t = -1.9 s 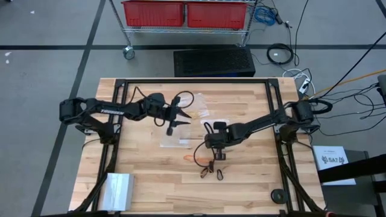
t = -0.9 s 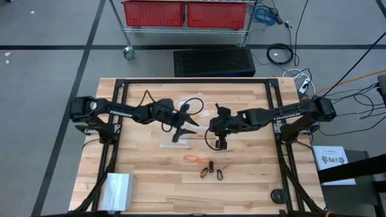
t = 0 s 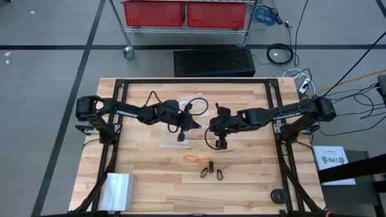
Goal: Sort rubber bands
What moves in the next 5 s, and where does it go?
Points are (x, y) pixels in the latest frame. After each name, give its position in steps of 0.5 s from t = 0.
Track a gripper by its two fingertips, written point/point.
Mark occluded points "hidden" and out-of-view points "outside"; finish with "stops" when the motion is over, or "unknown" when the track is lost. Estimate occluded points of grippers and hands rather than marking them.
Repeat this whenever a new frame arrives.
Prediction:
clear plastic zip bag: (209, 133) (209, 131) (208, 129) (208, 127) (207, 125) (206, 124) stops
robot's left gripper: (201, 127)/(201, 127) (200, 123)/(200, 123) (200, 120)/(200, 120) (200, 118)/(200, 118) (200, 116)/(200, 116) (199, 113)/(199, 113) (198, 114)/(198, 114) stops
robot's right gripper: (210, 130)/(210, 130) (210, 128)/(211, 124) (203, 122)/(204, 117) (203, 120)/(204, 120) (213, 126)/(214, 125) (222, 131)/(222, 131) (213, 130)/(214, 125) (206, 123)/(206, 123) (205, 122)/(205, 122) (205, 126)/(205, 126) (203, 124)/(203, 124)

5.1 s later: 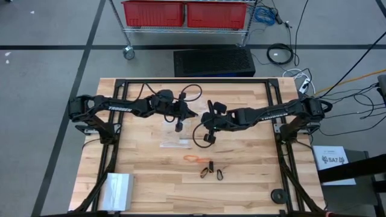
clear plastic zip bag: (204, 123) (204, 123) (204, 124) (202, 125) (201, 125) (200, 126) (199, 127) (199, 128) (200, 129) (203, 131) (207, 132)
robot's left gripper: (197, 115)/(197, 115) (197, 115)/(197, 115) (196, 116)/(196, 116) (196, 116)/(196, 116) (197, 120)/(197, 120) (197, 119)/(197, 119) (198, 119)/(198, 119) (199, 118)/(199, 118) (201, 119)/(201, 119) (201, 123)/(201, 123) (201, 126)/(201, 126)
robot's right gripper: (204, 122)/(204, 122) (207, 120)/(207, 120) (205, 116)/(205, 116) (203, 119)/(203, 119) (199, 116)/(199, 116) (197, 123)/(197, 123) (197, 125)/(197, 123) (194, 126)/(194, 126) (194, 131)/(195, 126) (205, 130)/(206, 124) (217, 125)/(218, 117)

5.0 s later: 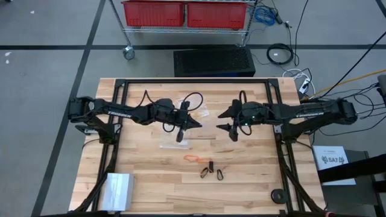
black rubber band: (220, 175) (220, 175) (220, 175) (220, 171) (220, 168) hidden hidden (213, 165) hidden hidden hidden
robot's right gripper: (217, 125)/(218, 117) (221, 155)/(223, 147) (216, 174)/(220, 167) (220, 164)/(220, 164) (222, 142)/(222, 141) (217, 163)/(223, 158) (217, 165)/(221, 162) (216, 144)/(216, 144) (210, 126)/(210, 126) (209, 134)/(209, 134) (207, 129)/(207, 129)

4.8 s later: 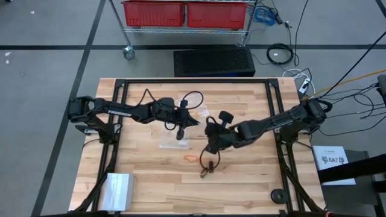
robot's right gripper: (208, 128)/(208, 128) (207, 127)/(207, 127) (207, 133)/(207, 133) (206, 128)/(206, 128) (206, 126)/(206, 126) (206, 126)/(206, 126) (203, 125)/(203, 125) (201, 125)/(201, 125) (200, 127)/(201, 125) (200, 131)/(203, 124) (202, 130)/(204, 125)

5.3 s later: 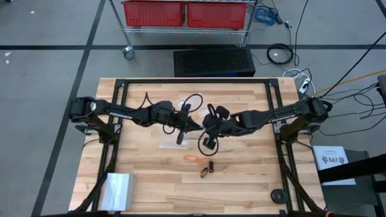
clear plastic zip bag: (209, 136) (209, 136) (210, 137) (211, 141) (212, 145) (210, 144) (204, 142) (199, 141) stops
robot's left gripper: (202, 129)/(202, 129) (203, 128)/(203, 128) (203, 128)/(203, 128) (203, 128)/(203, 128) (203, 128)/(203, 128) (203, 130)/(203, 130) (198, 131)/(198, 131) (195, 130)/(195, 130) (194, 130)/(194, 130) (193, 132)/(193, 132) (196, 133)/(196, 133)
robot's right gripper: (203, 127)/(203, 126) (212, 125)/(213, 125) (213, 125)/(213, 125) (211, 119)/(211, 119) (207, 124)/(207, 124) (209, 128)/(209, 128) (226, 136)/(226, 136) (219, 135)/(222, 130) (222, 130)/(222, 130) (223, 135)/(226, 128) (208, 123)/(208, 122)

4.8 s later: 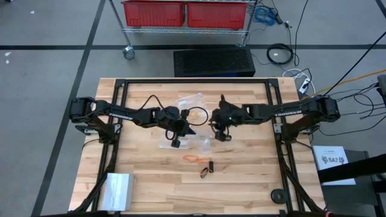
clear plastic zip bag: (199, 142) (200, 142) (200, 142) (200, 142) (200, 142) (200, 143) (199, 140) (198, 137) (201, 133) stops
robot's left gripper: (195, 133)/(195, 133) (196, 132)/(196, 132) (196, 132)/(196, 132) (196, 132)/(196, 132) (196, 132)/(196, 132) (196, 130)/(196, 130) (197, 128)/(197, 128) (199, 124)/(199, 124) stops
robot's right gripper: (209, 124)/(209, 121) (205, 132)/(205, 132) (207, 125)/(207, 125) (203, 133)/(203, 133) (200, 135)/(200, 134) (198, 137)/(198, 137) (199, 132)/(199, 132) (190, 136)/(191, 131) (196, 128)/(196, 127) (209, 131)/(209, 131) (204, 131)/(205, 126)

